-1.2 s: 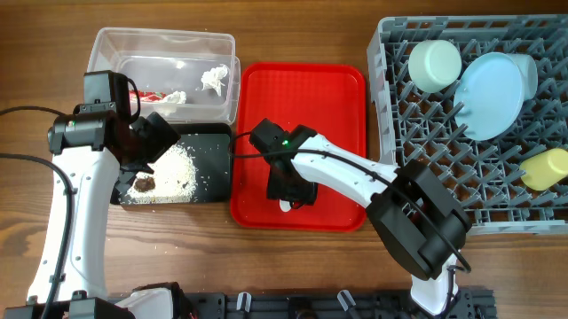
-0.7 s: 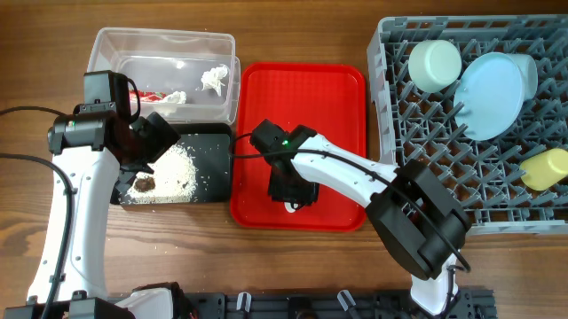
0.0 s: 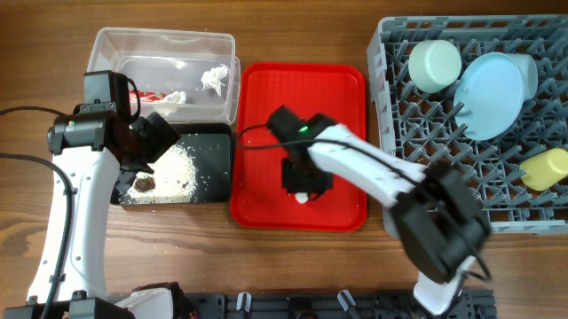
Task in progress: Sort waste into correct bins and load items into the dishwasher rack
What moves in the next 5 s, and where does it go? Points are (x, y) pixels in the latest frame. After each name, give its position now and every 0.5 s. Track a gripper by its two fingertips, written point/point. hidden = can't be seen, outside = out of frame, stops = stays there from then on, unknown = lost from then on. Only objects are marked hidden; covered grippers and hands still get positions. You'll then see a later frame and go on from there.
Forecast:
white plastic spoon: (300, 167) (382, 126) (405, 130) (404, 138) stops
robot's left gripper: (136, 174)/(171, 140) (136, 174)/(171, 140) (136, 174)/(171, 140) (146, 159)/(184, 131) (170, 170)/(214, 157) (162, 179)/(208, 171) (151, 187)/(200, 182) stops
robot's right gripper: (298, 189)/(311, 189) (376, 150)/(391, 151) (398, 155)/(412, 155) (404, 135)/(430, 137) (414, 138)/(444, 144) (418, 154)/(469, 155) (419, 169)/(471, 169) (420, 168)/(471, 168) (421, 167)/(482, 154) (405, 159)/(459, 149) (394, 167)/(442, 158)

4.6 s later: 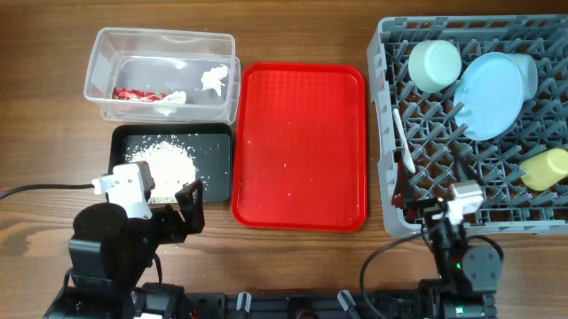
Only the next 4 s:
robot's left gripper: (151, 188)/(200, 182) (151, 187)/(200, 183) (152, 187)/(200, 183) (151, 188)/(200, 183) (140, 177)/(185, 169) (144, 167)/(187, 163) (151, 170)/(194, 168) stops

